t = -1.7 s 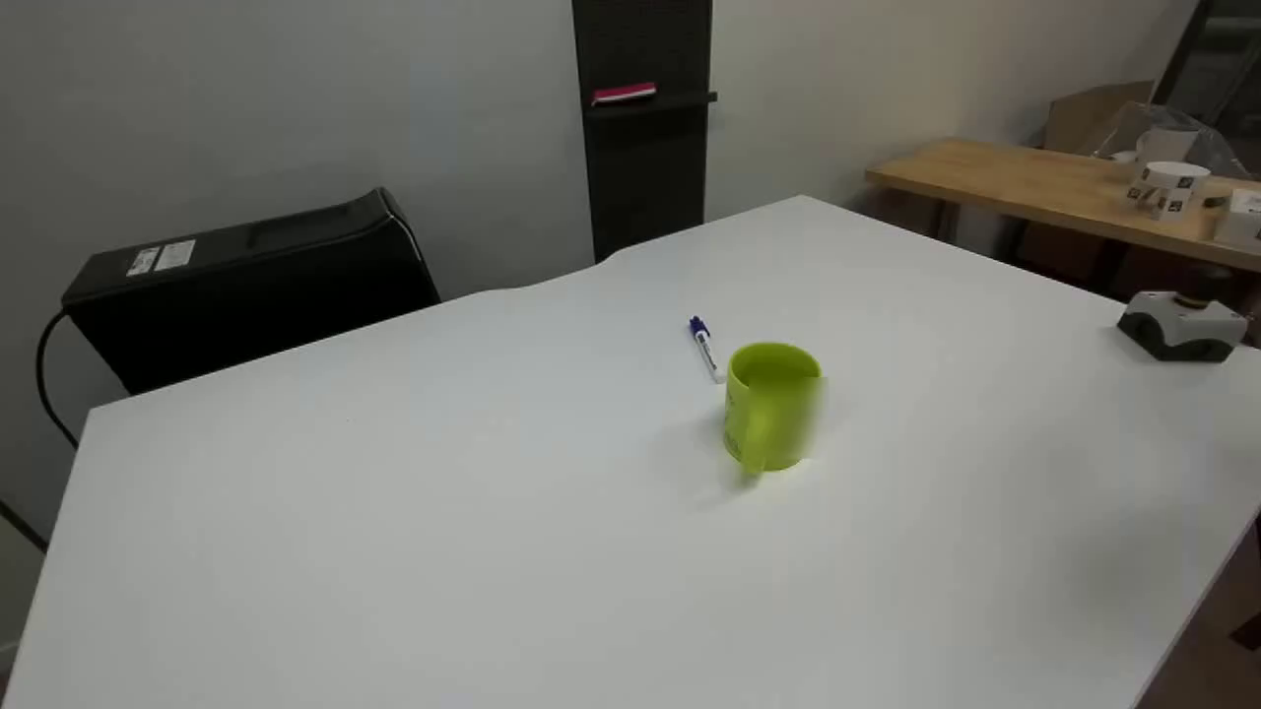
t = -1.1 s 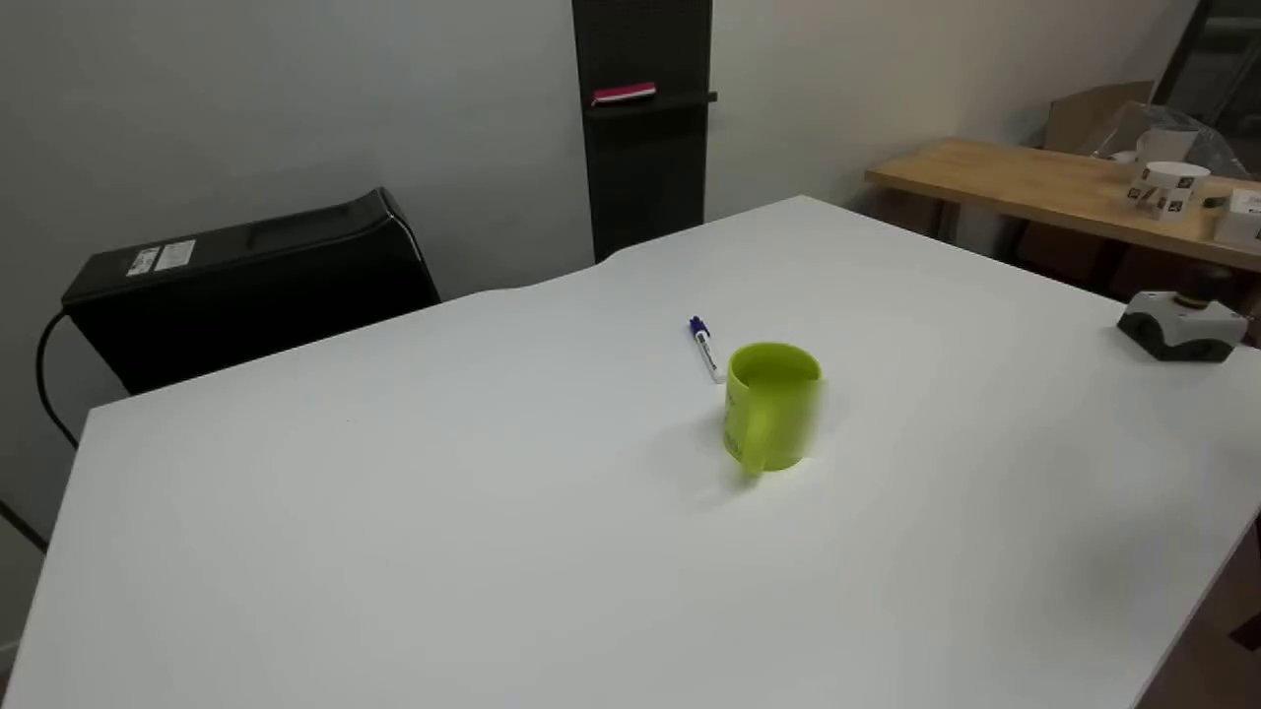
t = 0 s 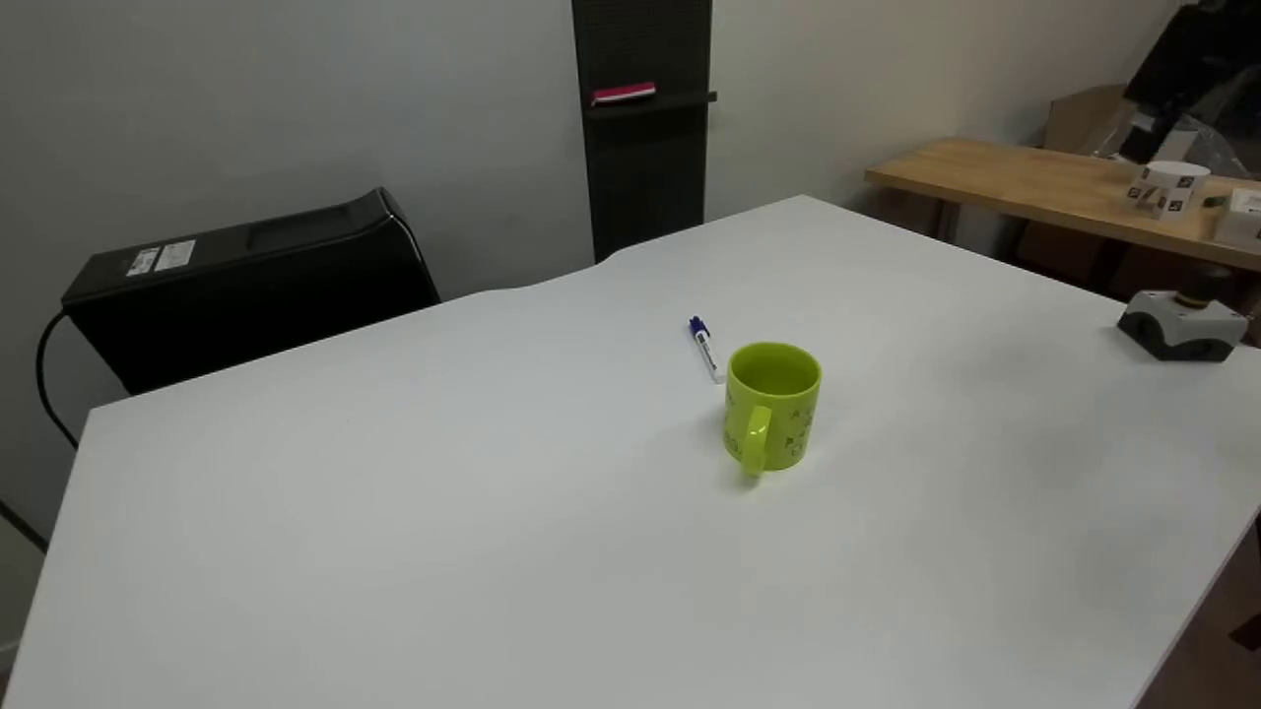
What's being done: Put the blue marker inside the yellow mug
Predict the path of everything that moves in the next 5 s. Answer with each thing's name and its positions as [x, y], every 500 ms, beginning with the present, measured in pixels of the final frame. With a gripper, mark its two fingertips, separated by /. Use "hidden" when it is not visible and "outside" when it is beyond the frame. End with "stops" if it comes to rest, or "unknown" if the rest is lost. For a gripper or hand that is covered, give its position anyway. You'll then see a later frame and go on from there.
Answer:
gripper: [1228, 131]/[1137, 155] [1071, 149]/[987, 163] [930, 182]/[856, 197] [859, 201]/[790, 217] [848, 199]/[780, 216] [849, 201]/[780, 218] [844, 252]/[778, 271] [804, 288]/[741, 305] [775, 302]/[713, 320] [758, 323]/[698, 344] [736, 341]/[704, 352]

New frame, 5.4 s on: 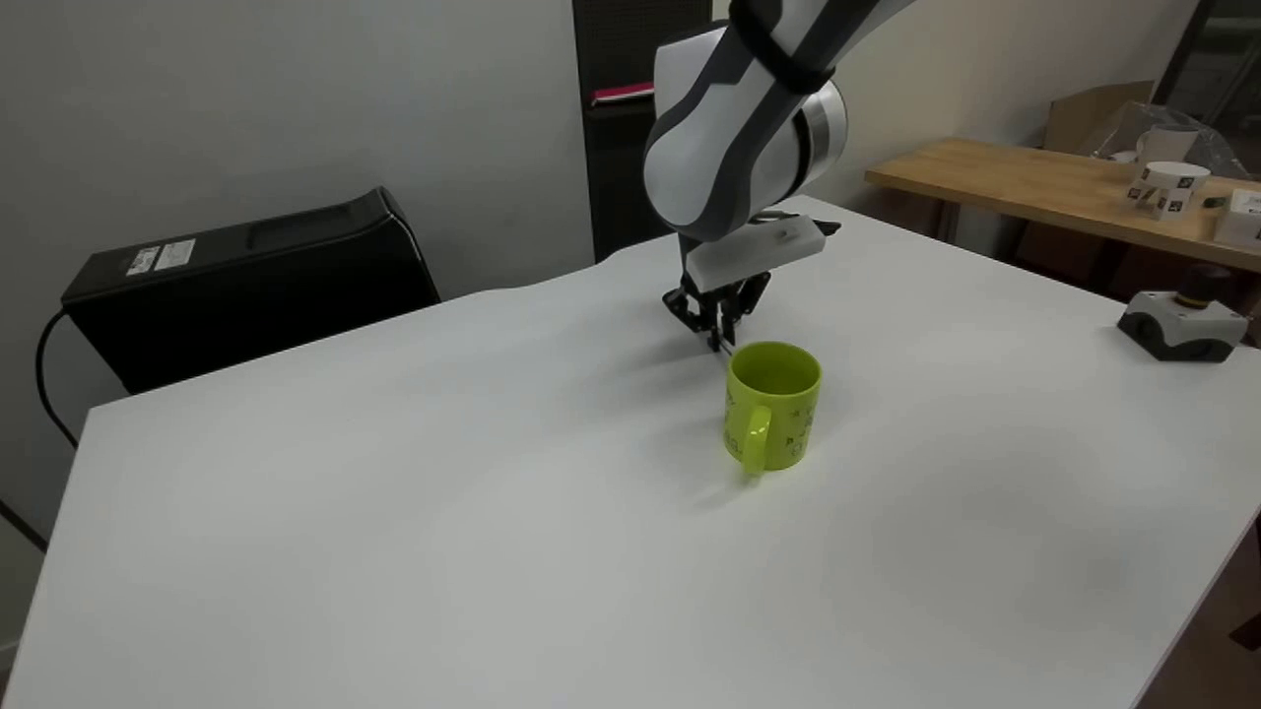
blue-capped white marker: [723, 341] [734, 310] [719, 259] [701, 211] [701, 215] [732, 227] [754, 248] [748, 276] [741, 289] [745, 301] [742, 319]
gripper: [727, 344]/[715, 348] [738, 311]/[727, 314] [720, 258]/[709, 262] [701, 204]/[690, 208] [699, 207]/[687, 213] [731, 217]/[718, 223] [757, 240]/[743, 247] [744, 271]/[730, 278] [736, 279]/[722, 286] [750, 290]/[736, 297] [737, 302]/[722, 309]

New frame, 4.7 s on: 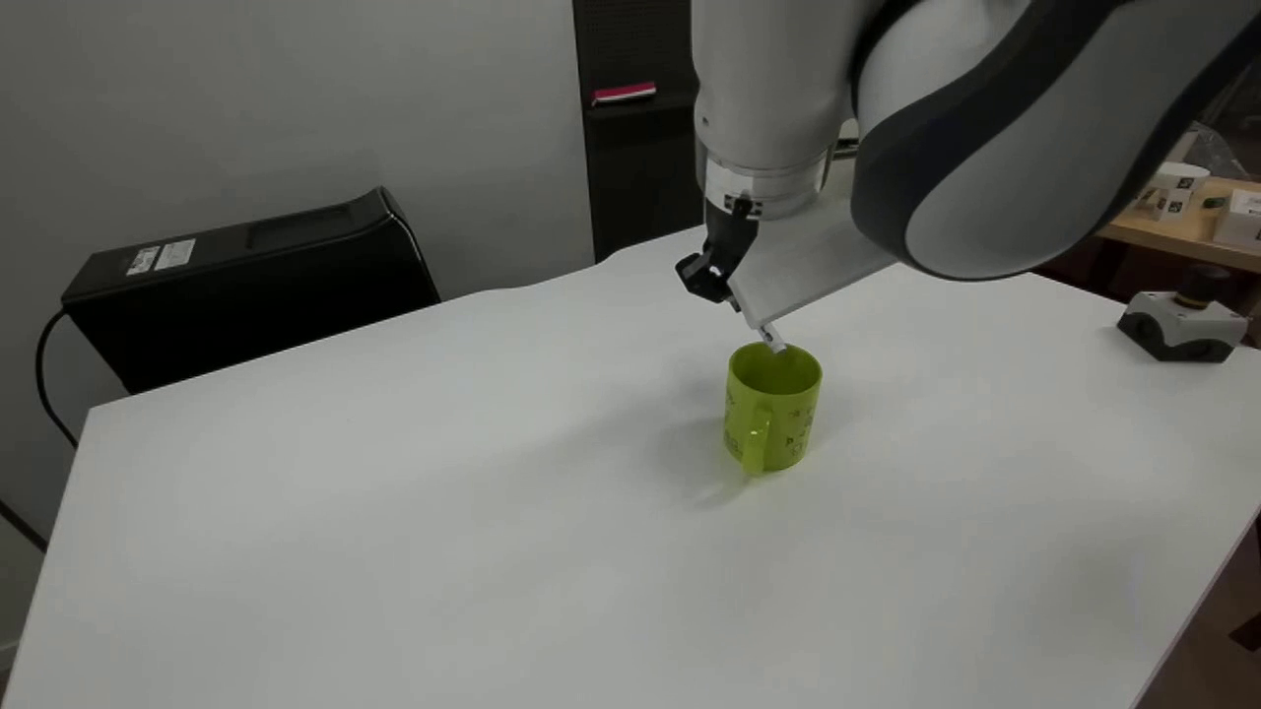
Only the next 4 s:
blue-capped white marker: [749, 307] [735, 329] hidden hidden hidden [763, 384] stops
gripper: [747, 296]/[733, 303] [728, 309]/[713, 315] [738, 332]/[722, 337] [748, 340]/[732, 345] [776, 329]/[720, 349] [794, 273]/[715, 309] [776, 234]/[708, 276] [757, 238]/[695, 274] [770, 249]/[709, 278]

